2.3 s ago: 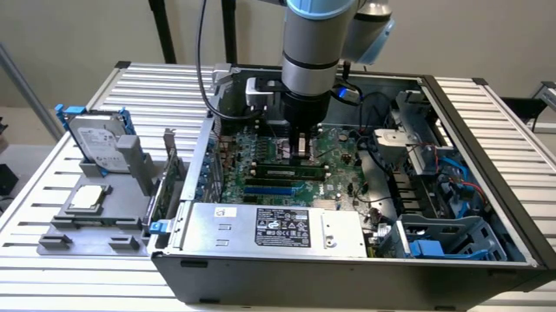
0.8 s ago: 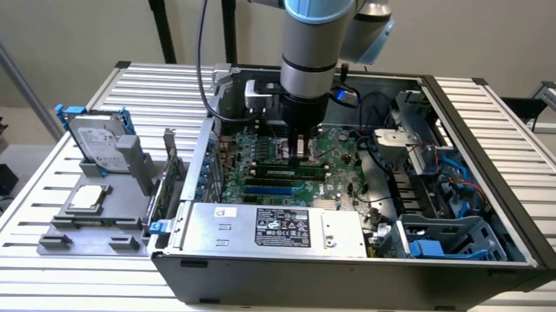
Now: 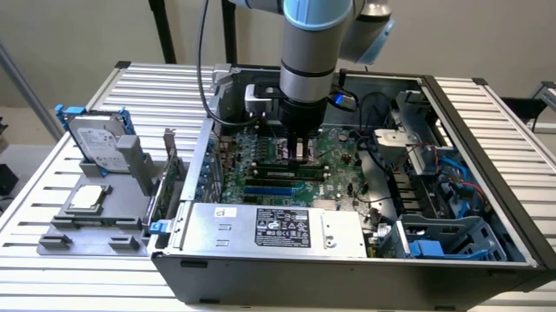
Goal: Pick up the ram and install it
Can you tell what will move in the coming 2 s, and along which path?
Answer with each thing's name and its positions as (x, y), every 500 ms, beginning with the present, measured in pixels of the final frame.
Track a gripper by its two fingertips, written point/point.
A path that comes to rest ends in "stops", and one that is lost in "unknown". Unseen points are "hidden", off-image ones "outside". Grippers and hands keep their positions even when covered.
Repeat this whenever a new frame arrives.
gripper: (292, 170)/(292, 170) (292, 167)/(292, 168) (295, 159)/(295, 160) stops

